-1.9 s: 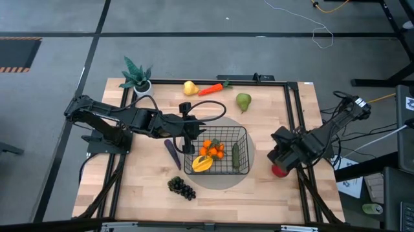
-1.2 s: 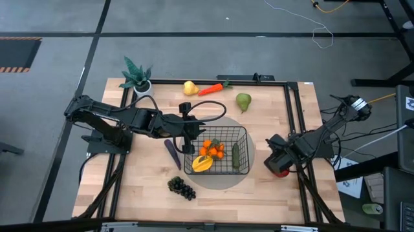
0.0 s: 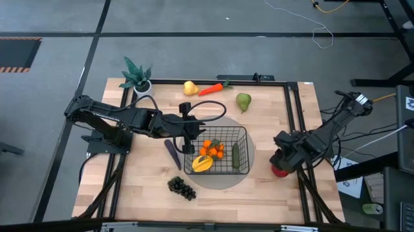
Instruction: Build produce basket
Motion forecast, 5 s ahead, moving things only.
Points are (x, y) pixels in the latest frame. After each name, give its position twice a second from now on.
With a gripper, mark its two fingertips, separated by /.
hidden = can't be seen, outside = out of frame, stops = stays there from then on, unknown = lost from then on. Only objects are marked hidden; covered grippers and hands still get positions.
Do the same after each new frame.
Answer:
red pomegranate: (280, 169) (280, 169) (280, 170) (282, 172) (283, 173) (285, 173) (259, 154) (238, 147) (228, 162) stops
robot's left gripper: (206, 124)/(207, 128) (206, 124)/(207, 128) (206, 124)/(207, 128) (206, 124)/(207, 128) (206, 124)/(207, 128) (206, 124)/(207, 128) (206, 124)/(207, 128) (206, 124)/(207, 128) (206, 124)/(207, 128) (201, 125)/(201, 129) (198, 123)/(198, 127)
robot's right gripper: (276, 153)/(280, 148) (273, 164)/(276, 161) (273, 163)/(276, 159) (271, 166)/(274, 162) (272, 166)/(274, 163) (273, 165)/(273, 164) (259, 144)/(259, 144) (233, 135)/(234, 133) (233, 119)/(236, 112) (250, 77)/(257, 73) (247, 86)/(252, 82)

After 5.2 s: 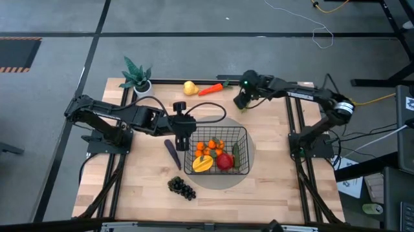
robot's right gripper: (241, 96)/(245, 93) (243, 109)/(248, 106) (241, 113)/(246, 112) (242, 113)/(247, 111) (245, 108)/(250, 106) (245, 112)/(250, 109) (243, 112)/(247, 110) (241, 111)/(246, 110) (243, 111)/(248, 110) (245, 109)/(248, 108) (248, 107)/(248, 107)

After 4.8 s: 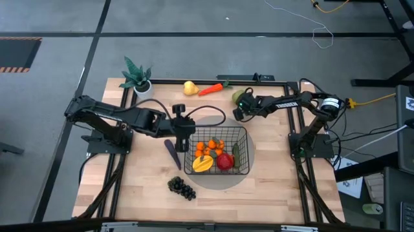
green pear: (240, 98) (234, 93) (224, 122) (215, 144) (210, 148) stops
robot's left gripper: (196, 125)/(196, 128) (197, 125)/(197, 129) (197, 125)/(197, 129) (198, 125)/(198, 129) (198, 125)/(198, 129) (187, 130)/(188, 134) (176, 160)/(176, 164) (172, 172)/(172, 176) (178, 181)/(177, 186) (180, 185)/(180, 191) (179, 187)/(180, 192)
robot's right gripper: (247, 108)/(247, 108) (244, 99)/(244, 99) (235, 126)/(235, 126) (230, 140)/(230, 137) (229, 133)/(230, 128) (230, 130)/(231, 124) (230, 130)/(230, 125) (232, 139)/(233, 134) (234, 135)/(235, 129) (238, 129)/(239, 124) (238, 129)/(239, 124)

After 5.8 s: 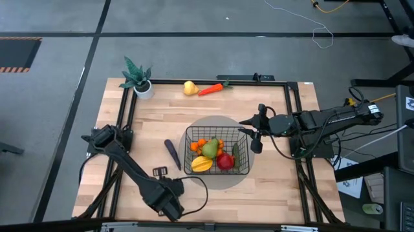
dark grape bunch: hidden (190, 158) (202, 144) (204, 141) stops
robot's left gripper: (167, 187)/(167, 187) (179, 169)/(179, 169) (207, 141)/(207, 144) (201, 141)/(201, 148) (176, 153)/(176, 160) (156, 137)/(159, 143) (170, 152)/(172, 157) (161, 156)/(164, 161) (166, 146)/(169, 150) (168, 142)/(172, 146) (170, 143)/(174, 147)

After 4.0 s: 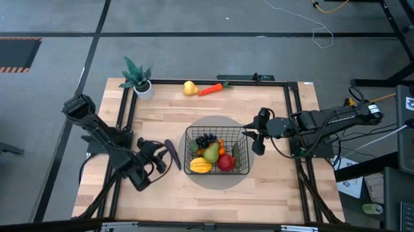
purple eggplant: (173, 153) (173, 153) (173, 153) (171, 156) (168, 163) (166, 168) stops
robot's left gripper: (166, 146)/(169, 150) (168, 142)/(172, 146) (170, 143)/(174, 147) (174, 149)/(177, 153) (169, 159)/(172, 164) (171, 163)/(174, 167) (168, 183)/(168, 188) (166, 182)/(166, 188) (166, 170)/(166, 177) stops

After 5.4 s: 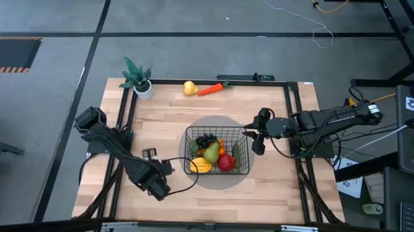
purple eggplant: (159, 164) (185, 150) (207, 157) (204, 159) stops
robot's left gripper: (159, 169)/(160, 172) (190, 142)/(191, 146) (214, 147)/(215, 154) (210, 152)/(210, 162) (188, 143)/(188, 152) (168, 131)/(171, 140) (163, 125)/(166, 134) (168, 129)/(168, 137) (169, 129)/(167, 137) (169, 133)/(167, 141) (167, 132)/(167, 140)
robot's right gripper: (242, 133)/(244, 128) (243, 127)/(245, 122) (248, 123)/(251, 118) (248, 124)/(251, 120) (247, 124)/(250, 120) (245, 124)/(248, 120) (245, 124)/(248, 120) (245, 124)/(248, 120) (245, 124)/(248, 120) (246, 128)/(248, 123) (246, 128)/(248, 123)

